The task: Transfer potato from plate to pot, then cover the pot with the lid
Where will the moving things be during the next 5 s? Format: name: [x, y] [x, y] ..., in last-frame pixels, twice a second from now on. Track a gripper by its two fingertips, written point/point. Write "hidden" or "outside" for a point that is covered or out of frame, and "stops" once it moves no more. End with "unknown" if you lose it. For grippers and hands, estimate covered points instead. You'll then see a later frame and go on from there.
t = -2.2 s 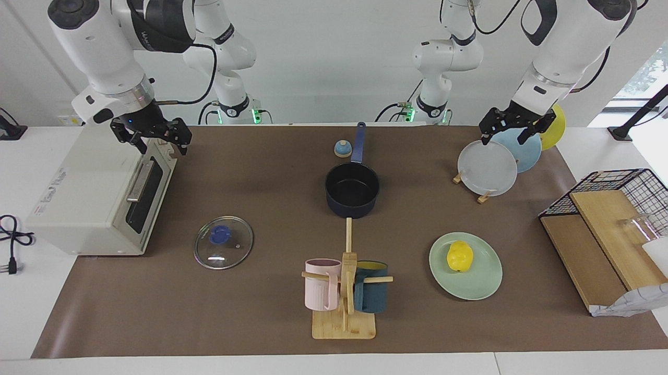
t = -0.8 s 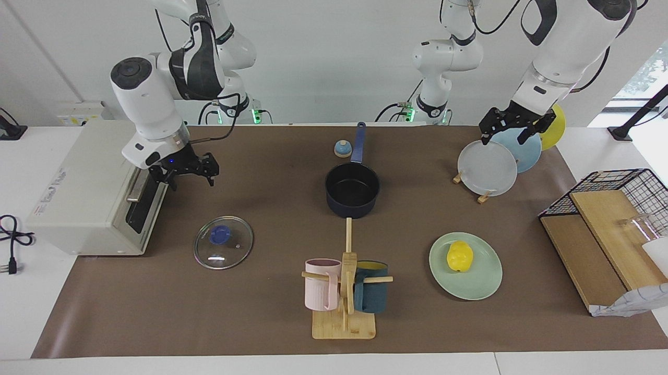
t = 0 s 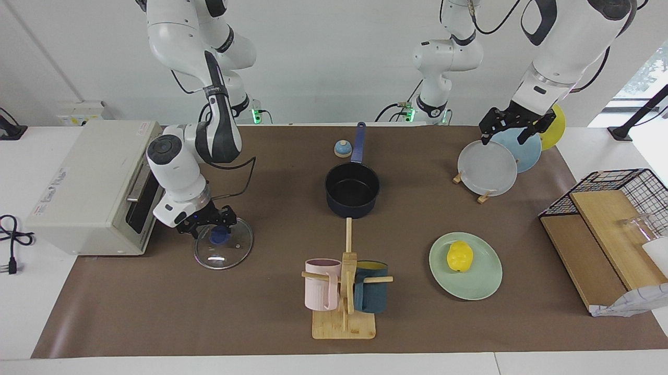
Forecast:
yellow potato: [459, 256] [459, 256] [459, 256] [459, 256] [459, 256] [459, 256] [459, 256] [459, 257] [458, 257] [460, 256] [459, 233]
glass lid with blue knob: [223, 242] [223, 242] [223, 242] [223, 242] [221, 242] [222, 240] [227, 238] [228, 231] [217, 205] [207, 183] [206, 182]
robot's left gripper: [486, 142]/[520, 141] [486, 142]/[520, 141] [489, 143]/[522, 142] [491, 172]/[524, 172] [488, 215]/[520, 215] [461, 240]/[493, 243] [452, 247]/[483, 253] [446, 250]/[477, 257] [444, 252]/[474, 259] [450, 256]/[471, 260] [458, 239]/[480, 241]
robot's right gripper: [198, 237]/[228, 232] [205, 238]/[235, 233] [206, 240]/[236, 232] [208, 240]/[232, 233] [209, 240]/[229, 234] [210, 238]/[231, 231] [215, 237]/[236, 230] [218, 232]/[239, 225] [204, 200]/[227, 194] [192, 176]/[217, 170] [192, 176]/[217, 171]

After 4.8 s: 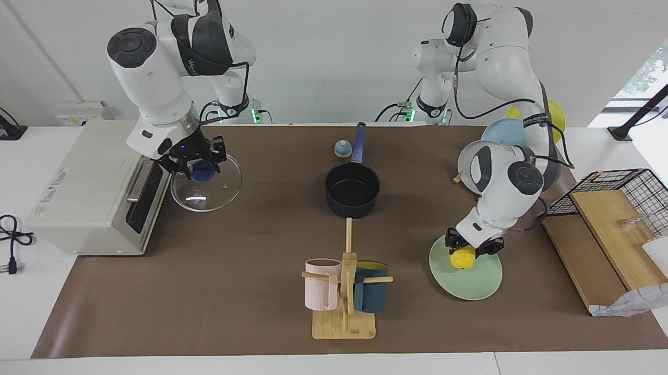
yellow potato: [462, 255] [454, 197] [388, 168] [354, 175] [349, 183] stops
glass lid with blue knob: [206, 182] [206, 182] [206, 182] [206, 182] [206, 182] [206, 182] [206, 182] [237, 176] [325, 160] [341, 173] [348, 179]
robot's left gripper: [453, 252]/[474, 256] [448, 196]/[470, 197] [371, 165]/[391, 164] [340, 175]/[358, 174] [338, 185]/[356, 184] [338, 188]/[355, 187] [344, 185]/[371, 184] [405, 171]/[436, 169] [483, 164]/[517, 165] [483, 144]/[516, 145] [493, 139]/[527, 140]
robot's right gripper: [192, 176]/[217, 171] [192, 176]/[217, 171] [192, 176]/[217, 171] [192, 176]/[217, 171] [192, 176]/[217, 171] [192, 176]/[217, 171] [192, 176]/[217, 171] [216, 171]/[241, 166] [314, 150]/[336, 146] [332, 168]/[352, 166] [340, 171]/[359, 168]

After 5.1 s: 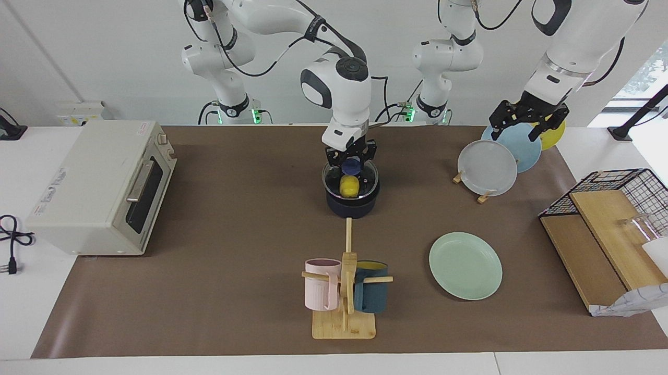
robot's right gripper: [341, 172]/[360, 169] [342, 174]/[361, 171] [344, 176]/[363, 172] [343, 178]/[362, 175] [344, 179]/[363, 176] [344, 179]/[363, 177] [329, 184]/[358, 182] [293, 176]/[327, 177] [252, 149]/[288, 150] [201, 137]/[239, 136] [187, 137]/[224, 136]

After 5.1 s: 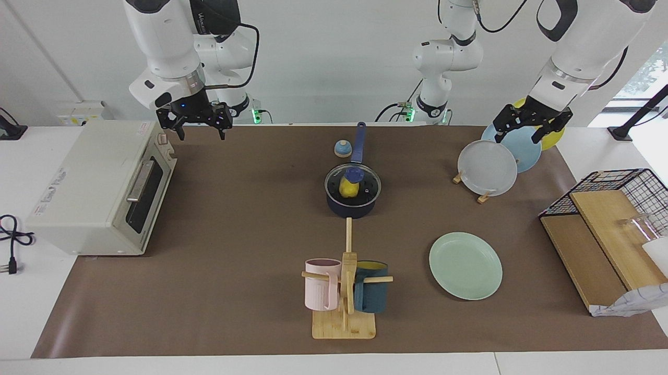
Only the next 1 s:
robot's right gripper: [184, 138]/[221, 138] [175, 140]/[213, 140] [158, 144]/[196, 143]

